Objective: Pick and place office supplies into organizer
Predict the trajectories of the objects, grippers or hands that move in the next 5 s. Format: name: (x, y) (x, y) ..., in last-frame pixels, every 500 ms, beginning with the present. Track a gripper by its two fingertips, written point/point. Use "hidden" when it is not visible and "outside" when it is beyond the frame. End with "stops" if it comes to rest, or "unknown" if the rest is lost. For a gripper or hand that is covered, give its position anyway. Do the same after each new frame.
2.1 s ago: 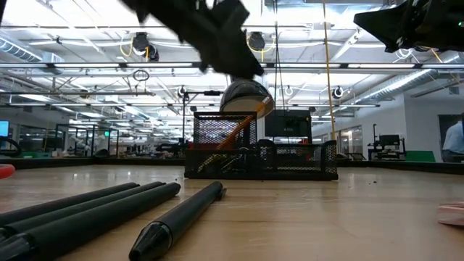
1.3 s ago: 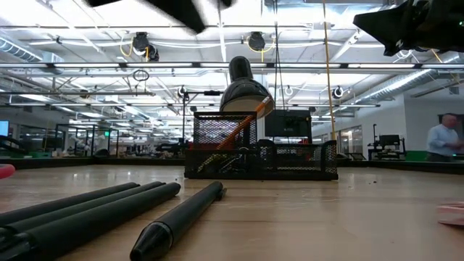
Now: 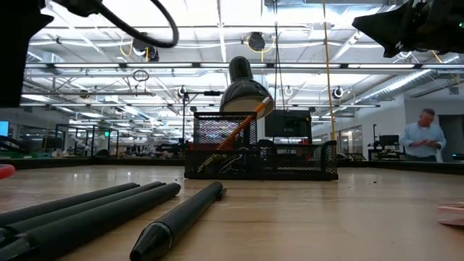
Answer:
red-handled scissors: (3, 171) (2, 171) (2, 171) (20, 167) (65, 157) (127, 97) (201, 32) (234, 36) (239, 72) (241, 94) (239, 104)
robot's left gripper: outside/(2, 107) outside outside outside (78, 177)/(80, 178) (178, 97)/(180, 96) outside outside (266, 47)/(266, 47) (251, 71)/(252, 70) (255, 82)/(255, 81)

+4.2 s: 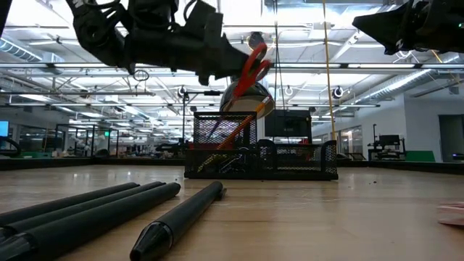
red-handled scissors: (241, 87) (240, 98) (239, 109) (238, 118) stops
black pen: (62, 204) (62, 204) (62, 204) (62, 204) (62, 204) (62, 204) (62, 204) (62, 204) (62, 204) (66, 203) (72, 201)
black pen: (81, 209) (81, 209) (81, 209) (81, 209) (81, 209) (81, 209) (81, 209) (81, 209) (81, 209) (85, 211) (91, 214)
black pen: (93, 222) (93, 222) (93, 222) (93, 222) (93, 222) (93, 222) (93, 222) (93, 222) (93, 222) (116, 222) (144, 222)
robot's left gripper: (259, 63)/(259, 63) (250, 75)/(251, 75) (256, 90)/(256, 90) (255, 98)/(258, 96) (254, 82)/(260, 76) (208, 33)/(217, 27) (159, 90)/(172, 75) (88, 151)/(103, 144) (93, 161)/(112, 157) (85, 191)/(117, 190) (77, 232)/(87, 240)

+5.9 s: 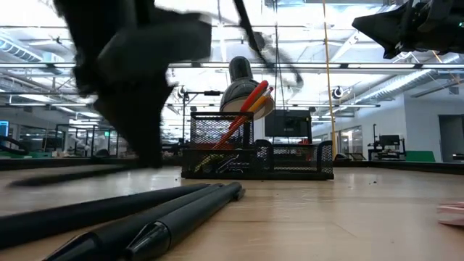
black pen: (91, 173) (172, 66) (228, 39) (240, 74) (235, 108) (231, 126) (239, 111) (231, 126) (229, 130) stops
robot's left gripper: (154, 168)/(155, 169) (223, 28)/(225, 28) (238, 31)/(239, 31) (252, 59)/(253, 59) (249, 97)/(249, 97) (249, 106)/(250, 105) (248, 97)/(253, 95) (240, 101)/(245, 99) (239, 93)/(244, 90) (189, 82)/(201, 67) (179, 170)/(198, 159)

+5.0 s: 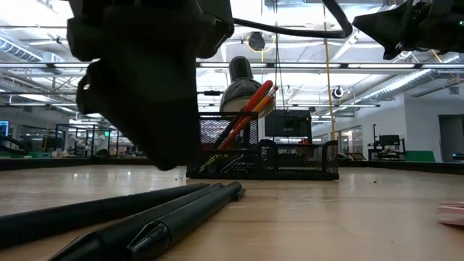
black pen: (98, 211) (96, 212) (93, 214) (90, 206) (104, 188) (190, 138) (212, 81) (230, 46) (233, 90) (232, 122) (232, 128)
robot's left gripper: (179, 170)/(198, 159) (178, 175)/(195, 169) (166, 213)/(184, 214) (103, 236)/(107, 248) (118, 240)/(119, 242) (205, 139)/(206, 139) (227, 39)/(227, 39) (241, 32)/(241, 32) (249, 70)/(249, 69) (251, 104)/(252, 104) (248, 106)/(252, 105)

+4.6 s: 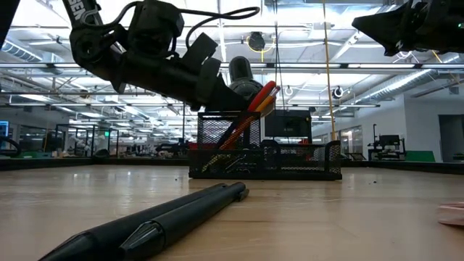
black pen: (138, 223) (138, 223) (138, 223) (138, 223) (138, 223) (138, 223) (137, 223) (122, 203) (112, 190) (112, 190) (108, 191)
black pen: (185, 218) (185, 218) (185, 218) (185, 218) (185, 218) (185, 218) (185, 218) (203, 219) (215, 220) stops
robot's left gripper: (251, 105)/(251, 105) (248, 105)/(253, 104) (245, 72)/(252, 70) (248, 83)/(261, 67) (214, 153)/(234, 143) (200, 175)/(217, 175) (193, 178)/(208, 179) (188, 237)/(200, 253) (184, 186)/(181, 195) (152, 170)/(136, 173) (152, 211)/(132, 225)

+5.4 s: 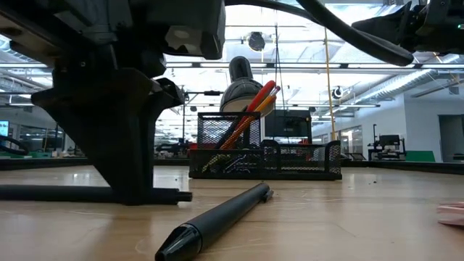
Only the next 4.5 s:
black pen: (88, 194) (175, 122) (232, 69) (239, 77) (233, 116) (229, 132) stops
robot's left gripper: (139, 225)/(137, 227) (218, 139)/(218, 140) (265, 45)/(265, 45) (249, 59)/(249, 59) (251, 99)/(252, 98) (251, 104)/(252, 103) (250, 102)/(254, 101) (237, 71)/(241, 65) (249, 111)/(264, 98) (224, 197)/(251, 192)

